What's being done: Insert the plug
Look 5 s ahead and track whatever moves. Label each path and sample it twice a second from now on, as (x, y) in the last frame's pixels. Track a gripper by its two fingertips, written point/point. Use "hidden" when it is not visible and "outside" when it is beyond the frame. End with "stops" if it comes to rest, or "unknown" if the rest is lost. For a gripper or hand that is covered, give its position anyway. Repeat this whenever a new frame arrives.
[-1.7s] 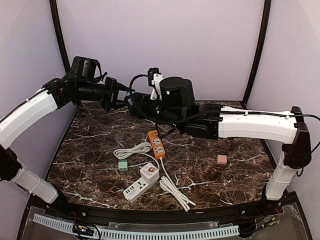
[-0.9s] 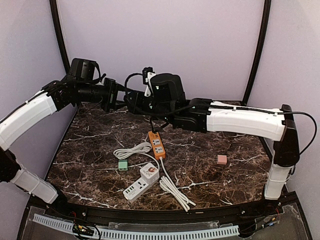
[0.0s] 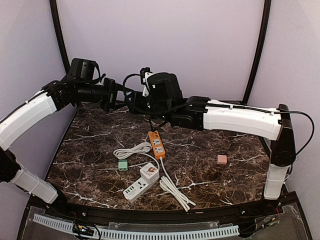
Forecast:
blue plug: (128, 95) (127, 99) (127, 102) (136, 112) (159, 121) (183, 126) (197, 129) (206, 131) (209, 131) (212, 130) (214, 131)
white power strip: (141, 187) (141, 187) (141, 187) (141, 187) (141, 187) (141, 187) (141, 187) (141, 186) (140, 185) (137, 180) (137, 170)
white cube adapter: (150, 173) (150, 173) (150, 173) (150, 173) (150, 173) (150, 173) (150, 173) (150, 173) (149, 171) (143, 165) hidden
coiled white cord: (133, 151) (133, 151) (133, 151) (133, 151) (133, 151) (133, 151) (133, 151) (133, 151) (132, 150) (126, 144) hidden
robot's left gripper: (130, 103)/(133, 92) (130, 104)/(133, 93) (129, 108)/(132, 94) (117, 123)/(125, 98) (99, 138)/(116, 130) (106, 163)/(123, 172) (121, 178)/(134, 192) (131, 183)/(141, 193) (134, 183)/(141, 190) (129, 179)/(138, 183) (131, 171)/(141, 171)
robot's right gripper: (126, 98)/(132, 99) (126, 99)/(132, 100) (125, 103)/(131, 103) (133, 113)/(139, 114) (159, 123)/(165, 124) (181, 127)/(187, 128) (198, 131)/(203, 133) (203, 131)/(209, 134) (207, 132)/(212, 134) (210, 131)/(215, 133) (212, 132)/(217, 134)

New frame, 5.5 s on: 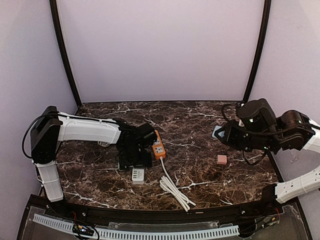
blue plug: (218, 133) (214, 133) (190, 131) (164, 138) (149, 147) (144, 158) (143, 161) stops
robot's left gripper: (129, 170)/(148, 168) (121, 160)/(144, 157) (98, 139)/(122, 138) (76, 135)/(98, 141) (74, 138)/(95, 146) stops
robot's right gripper: (216, 133)/(221, 135) (212, 134)/(217, 136) (188, 131)/(194, 133) (162, 137)/(168, 138) (146, 146)/(153, 147) (139, 160)/(146, 161) (139, 162)/(145, 162) stops

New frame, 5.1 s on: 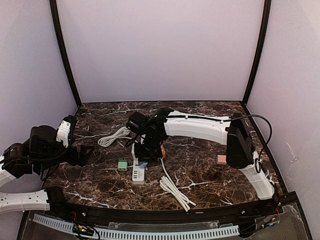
blue plug: (142, 164) (151, 165) (155, 166) (155, 166) (156, 166) (156, 166) (155, 164) (154, 164) (154, 164) (154, 164) (141, 165)
white power strip: (138, 168) (148, 170) (153, 170) (153, 170) (153, 170) (153, 170) (154, 170) (154, 170) (154, 170) (153, 170) (140, 171)
white cube adapter: (139, 151) (145, 153) (149, 154) (150, 154) (150, 154) (150, 154) (150, 154) (150, 154) (150, 154) (149, 154) (138, 154)
robot's left gripper: (75, 139)/(94, 148) (75, 139)/(94, 147) (75, 139)/(94, 148) (76, 140)/(94, 148) (76, 140)/(94, 148) (76, 140)/(94, 148) (74, 139)/(94, 147) (72, 135)/(92, 140) (80, 149)/(99, 154) (81, 153)/(100, 157) (81, 153)/(100, 158)
robot's right gripper: (141, 163)/(147, 163) (152, 166)/(158, 166) (154, 168)/(160, 166) (154, 168)/(159, 166) (153, 168)/(159, 166) (153, 166)/(160, 165) (149, 153)/(163, 151) (160, 146)/(174, 148) (153, 143)/(166, 148) (150, 154)/(161, 158) (143, 156)/(151, 159)

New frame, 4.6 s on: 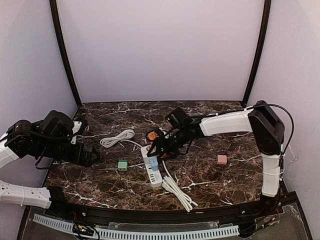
blue plug: (154, 164) (137, 165) (127, 166) (126, 166) (126, 166) (126, 165) (127, 164) stops
green plug: (123, 165) (120, 165) (117, 165) (116, 164) (116, 164) (115, 164) (115, 164) (114, 163) (114, 163) (114, 162) (113, 156)
white power strip: (153, 170) (135, 172) (126, 172) (125, 172) (125, 172) (125, 172) (126, 171) stops
white cube adapter: (149, 154) (135, 154) (127, 154) (127, 154) (127, 154) (128, 154) (129, 153) stops
robot's left gripper: (81, 153)/(100, 157) (81, 153)/(100, 158) (79, 153)/(98, 158) (87, 158)/(105, 162) (101, 163)/(114, 168) (107, 163)/(119, 168) (108, 161)/(118, 166) (111, 160)/(121, 164) (112, 160)/(120, 164) (114, 159)/(121, 162) (113, 157)/(120, 160)
robot's right gripper: (149, 155)/(158, 159) (139, 157)/(147, 161) (127, 159)/(135, 163) (128, 145)/(141, 149) (145, 129)/(159, 133) (165, 131)/(178, 136) (166, 130)/(180, 136) (163, 129)/(177, 135) stops

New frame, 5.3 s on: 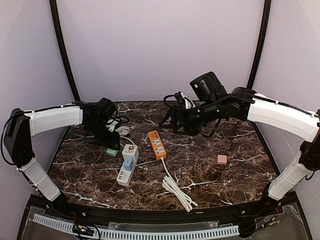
green plug: (113, 151) (114, 130) (118, 113) (124, 100) (124, 92) (122, 88) (121, 88) (121, 89) (123, 95) (132, 103) (144, 115)
robot's left gripper: (112, 147)/(119, 149) (112, 126)/(119, 125) (116, 112)/(122, 106) (122, 100)/(126, 91) (124, 95)/(126, 85) (123, 93)/(124, 82) (122, 94)/(124, 83) (122, 95)/(123, 84) (119, 103)/(122, 79) (108, 113)/(112, 88) (88, 120)/(98, 99)
robot's right gripper: (160, 126)/(173, 131) (150, 112)/(163, 116) (141, 97)/(155, 100) (133, 92)/(148, 94) (122, 94)/(137, 95) (119, 89)/(131, 90) (119, 90)/(127, 90) (120, 91)/(126, 91) (118, 93)/(124, 93) (130, 102)/(135, 102) (147, 118)/(152, 118)

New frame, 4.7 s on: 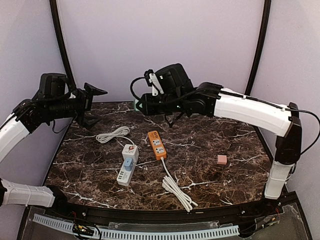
green plug: (139, 104) (147, 121) (155, 136) (158, 144) (159, 147) (159, 148) (160, 148) (160, 148) (165, 149) (172, 152) (179, 156)
orange power strip: (158, 145) (158, 145) (158, 145) (158, 145) (158, 145) (158, 145) (158, 145) (158, 145) (161, 146) (168, 150) (174, 153)
thick white cord bundle: (178, 193) (178, 193) (178, 193) (178, 193) (178, 193) (178, 193) (178, 193) (178, 193) (180, 194) (183, 199) (187, 203)
robot's left gripper: (101, 117)/(106, 92) (78, 120)/(91, 102) (66, 123)/(85, 117) (69, 136)/(87, 137) (69, 137)/(87, 140) stops
robot's right gripper: (138, 106)/(143, 105) (151, 125)/(156, 124) (153, 137)/(158, 136) (156, 143)/(161, 142) (157, 145)/(162, 144) (157, 146)/(162, 145) (158, 146)/(163, 145) (158, 146)/(163, 145) (159, 146)/(164, 145) (172, 153)/(177, 152) (176, 157)/(180, 155)

